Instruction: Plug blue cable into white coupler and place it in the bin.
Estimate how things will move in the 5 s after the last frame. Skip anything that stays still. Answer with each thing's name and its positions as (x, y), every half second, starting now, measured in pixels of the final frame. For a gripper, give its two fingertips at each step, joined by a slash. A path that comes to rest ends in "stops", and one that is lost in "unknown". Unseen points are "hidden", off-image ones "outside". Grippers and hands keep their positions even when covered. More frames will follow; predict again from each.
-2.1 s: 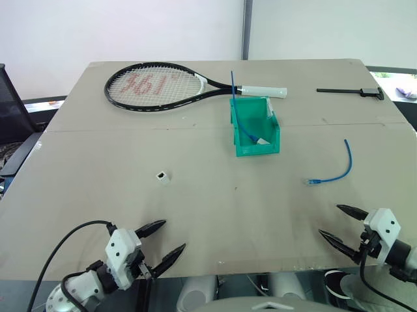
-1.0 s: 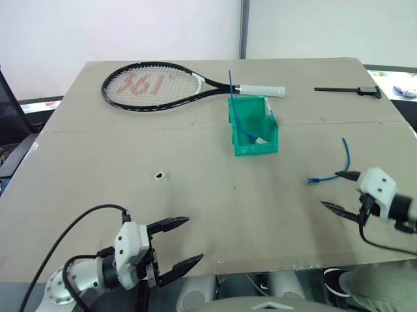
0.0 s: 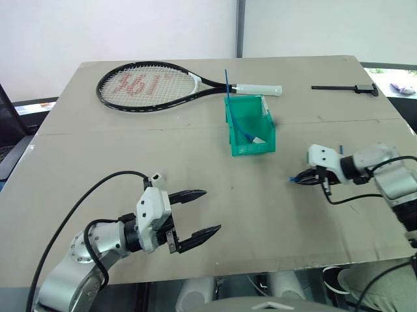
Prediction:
blue network cable: (327, 173) (270, 175) (273, 174) (273, 173) (279, 165) (299, 142) (298, 141) (296, 138) (286, 138) (286, 138) (289, 129)
white coupler: (157, 180) (158, 179) (162, 177) (161, 177) (161, 177) hidden hidden hidden (157, 180) (157, 180) (183, 180)
left gripper: (207, 192)/(222, 226) (199, 188)/(213, 216) (218, 174)/(228, 199) (234, 176)/(239, 190) (247, 176)/(248, 180) (258, 156)/(259, 162) (256, 154)/(257, 161) (235, 157)/(240, 166) (152, 169)/(165, 179) (148, 176)/(161, 187) (184, 177)/(191, 185)
right gripper: (295, 177)/(295, 182) (250, 174)/(249, 190) (287, 171)/(279, 204) (313, 183)/(295, 213) (306, 179)/(288, 202) (277, 167)/(267, 169) (262, 152)/(257, 153) (258, 153)/(253, 155) (253, 156)/(249, 159) (252, 157)/(248, 160) (257, 155)/(253, 159)

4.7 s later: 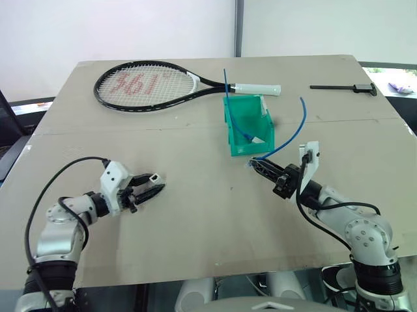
blue network cable: (287, 139) (291, 122) (251, 117) (226, 131) (224, 134) (226, 133) (229, 130) (233, 128) (228, 132) (221, 137) (214, 140)
white coupler: (157, 180) (200, 180) (231, 181) (237, 182) stops
left gripper: (155, 175)/(165, 185) (203, 178)/(208, 185) (232, 179)/(236, 187) (238, 180)/(242, 187) stops
right gripper: (253, 158)/(250, 161) (259, 154)/(256, 158) (243, 158)/(242, 164) (235, 171)/(234, 177) (234, 172)/(234, 178) (235, 171)/(234, 177) (237, 169)/(236, 174) (240, 167)/(239, 172) (238, 171)/(237, 177) (238, 169)/(236, 177) (243, 150)/(237, 170)

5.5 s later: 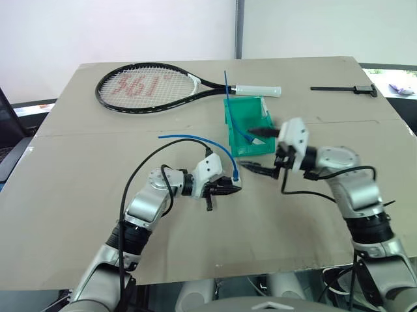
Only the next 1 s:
blue network cable: (207, 142) (214, 123) (228, 107)
white coupler: (236, 183) (245, 158) (260, 132)
left gripper: (238, 181)/(242, 189) (250, 150)/(253, 154) (268, 115)/(271, 118)
right gripper: (248, 131)/(238, 162) (289, 139)/(270, 164) (326, 160)/(297, 177)

